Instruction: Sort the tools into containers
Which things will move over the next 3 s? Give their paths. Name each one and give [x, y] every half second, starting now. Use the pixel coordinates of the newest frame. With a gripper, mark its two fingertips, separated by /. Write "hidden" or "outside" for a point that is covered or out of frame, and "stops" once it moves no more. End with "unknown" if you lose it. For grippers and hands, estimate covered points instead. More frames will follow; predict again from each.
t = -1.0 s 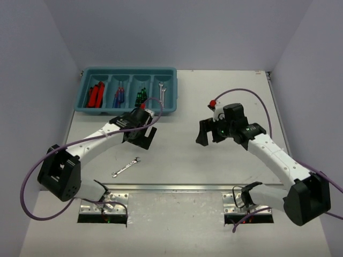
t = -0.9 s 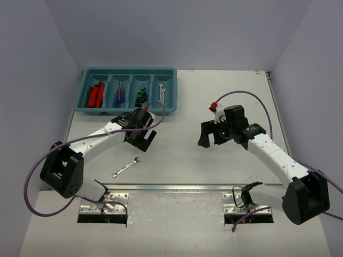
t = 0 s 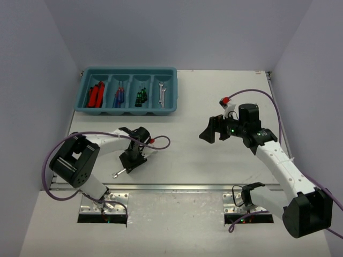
silver wrench: [126, 168] [142, 162] [151, 147] [155, 126] [158, 105] [160, 95] [160, 94]
robot's left gripper: [126, 169]/[128, 173] [139, 163]/[139, 164] [152, 162]/[153, 162] [161, 145]/[162, 146] [161, 116]/[162, 117] [160, 84]/[160, 84] [145, 82]/[164, 84]

